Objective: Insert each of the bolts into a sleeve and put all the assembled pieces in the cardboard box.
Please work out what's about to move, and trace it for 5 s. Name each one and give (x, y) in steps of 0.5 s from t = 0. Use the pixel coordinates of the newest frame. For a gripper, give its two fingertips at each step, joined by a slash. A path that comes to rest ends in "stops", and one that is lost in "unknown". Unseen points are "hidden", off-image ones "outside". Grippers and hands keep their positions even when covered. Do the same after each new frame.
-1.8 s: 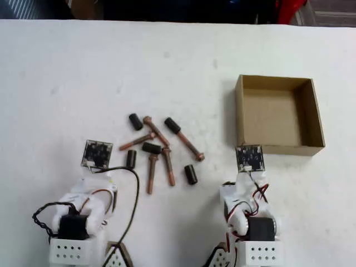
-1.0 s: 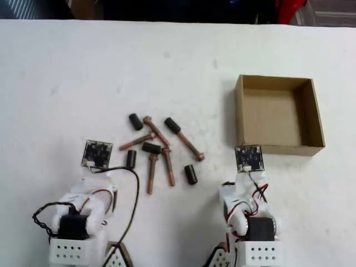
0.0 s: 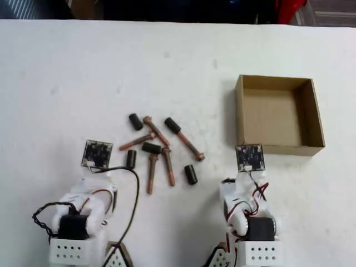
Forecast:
right gripper: (240, 182)/(246, 182) (237, 176)/(247, 173) (235, 170)/(248, 163) (233, 158)/(253, 145) (224, 150)/(245, 137) (200, 156)/(220, 146) (187, 165)/(206, 154) (186, 168)/(204, 158) (185, 174)/(202, 164) (184, 178)/(199, 170) (185, 175)/(196, 171)

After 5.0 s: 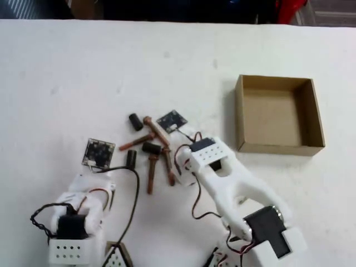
black sleeve: hidden hidden hidden hidden (226, 161) (226, 164) (226, 167) stops
left gripper: (94, 180)/(100, 181) (94, 180)/(100, 181) (94, 180)/(100, 181) (94, 180)/(100, 181) (95, 179)/(100, 181) (95, 177)/(100, 180) (95, 176)/(100, 179) (96, 167)/(101, 170) (103, 154)/(109, 156) (120, 138)/(126, 140) (130, 130)/(138, 130)
right gripper: (185, 175)/(196, 171) (189, 168)/(200, 163) (205, 159)/(216, 155) (217, 159)/(229, 155) (221, 162)/(233, 159) (221, 165)/(232, 161) (221, 167)/(232, 164) stops

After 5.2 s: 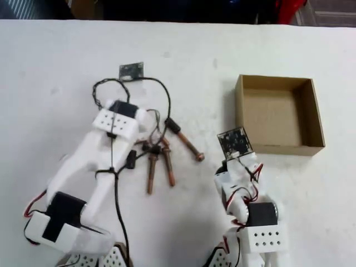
left gripper: (132, 129)/(141, 127) (130, 127)/(146, 122) (134, 132)/(150, 125) (138, 136)/(154, 129) (141, 138)/(156, 130) (141, 133)/(155, 126) (140, 130)/(154, 123) (143, 127)/(157, 120) (144, 125)/(156, 119) (145, 124)/(155, 120) (147, 122)/(155, 120)

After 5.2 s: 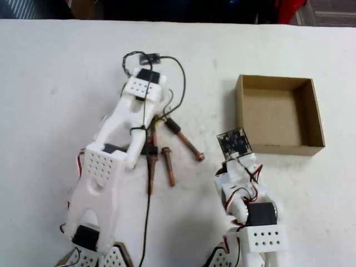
black sleeve: (227, 170) (227, 170) (225, 170) (223, 170) (215, 166) (198, 163) (193, 160) (187, 156) (183, 149) (179, 138) (178, 133)
copper bolt: (153, 130) (160, 121) (152, 111) (143, 104) (135, 106) hidden hidden hidden (107, 119) (109, 109) (120, 94)
left gripper: (149, 121)/(156, 120) (157, 112)/(165, 113) (152, 101)/(159, 104) (146, 92)/(153, 97) (133, 95)/(141, 100) (110, 105)/(118, 111) (107, 110)/(116, 115) (105, 114)/(115, 119) (103, 114)/(113, 119) (105, 105)/(116, 109) (115, 91)/(127, 93)
right gripper: (221, 170)/(233, 167) (221, 170)/(233, 167) (220, 171)/(231, 167) (217, 170)/(228, 166) (210, 167)/(220, 162) (192, 163)/(202, 157) (186, 159)/(197, 153) (180, 156)/(191, 148) (175, 149)/(186, 141) (171, 137)/(184, 129) (170, 131)/(183, 124)

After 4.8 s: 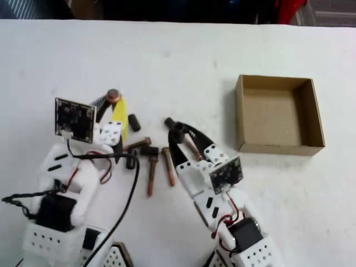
copper bolt: (113, 98) (130, 87) (146, 79) (163, 84) (176, 89) (174, 97) (175, 102) (177, 108) (175, 109) (175, 112) (172, 117)
left gripper: (108, 95)/(120, 97) (125, 84)/(137, 87) (141, 75)/(155, 79) (158, 80)/(171, 84) (170, 85)/(183, 90) (169, 92)/(182, 98) (170, 97)/(183, 103) (172, 103)/(185, 109) (171, 105)/(183, 110) (170, 107)/(184, 112) (168, 108)/(185, 112)

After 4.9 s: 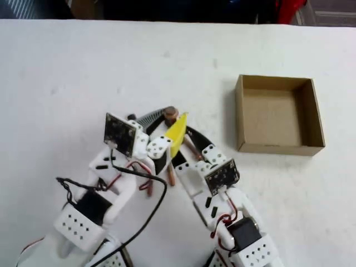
copper bolt: (172, 117) (171, 117) (174, 119) (177, 123) (179, 127) (177, 125) (177, 125) (177, 125) (179, 126) (181, 127) (183, 129)
left gripper: (169, 108)/(186, 113) (166, 105)/(182, 110) (170, 107)/(187, 113) (176, 111)/(191, 118) (179, 114)/(194, 123) (181, 110)/(193, 117) (182, 109)/(194, 116) (182, 109)/(194, 116) (179, 109)/(197, 120) (177, 109)/(201, 124) (175, 108)/(204, 128)

